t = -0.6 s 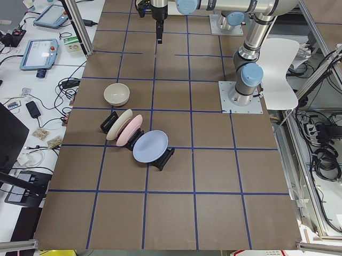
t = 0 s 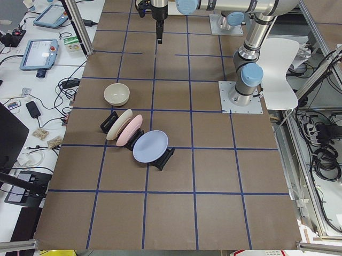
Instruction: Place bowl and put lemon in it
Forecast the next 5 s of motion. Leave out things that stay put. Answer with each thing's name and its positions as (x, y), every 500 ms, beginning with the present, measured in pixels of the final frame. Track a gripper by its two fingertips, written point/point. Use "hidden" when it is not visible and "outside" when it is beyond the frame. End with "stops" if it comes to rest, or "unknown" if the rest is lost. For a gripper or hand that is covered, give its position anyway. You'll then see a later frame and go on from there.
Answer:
cream bowl: (116, 94) (116, 94) (116, 94) (116, 94) (116, 94) (116, 94) (117, 93) (118, 89) (119, 85) (128, 63) (137, 49)
right gripper: (160, 44)/(160, 41) (145, 64)/(145, 60) (130, 84)/(131, 79) (115, 105)/(117, 98) (115, 105)/(116, 100) (115, 105)/(116, 102) (116, 103)/(116, 101) (116, 100)/(117, 97) (117, 96)/(117, 93) (126, 73)/(127, 70) (136, 58)/(136, 55)

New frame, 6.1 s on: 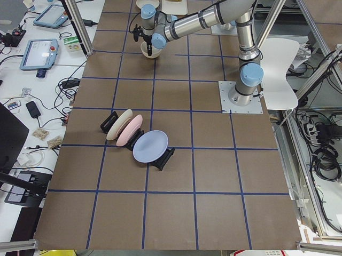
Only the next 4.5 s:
yellow lemon: hidden (145, 23) (147, 38) (149, 45) (151, 48) stops
right gripper: (150, 56)/(150, 53) (150, 50)/(150, 46) (157, 44)/(157, 40) stops
left gripper: outside (145, 26)/(145, 21) (147, 42)/(147, 36) (148, 49)/(149, 43) (149, 48)/(150, 42) (149, 43)/(149, 36) outside outside outside outside

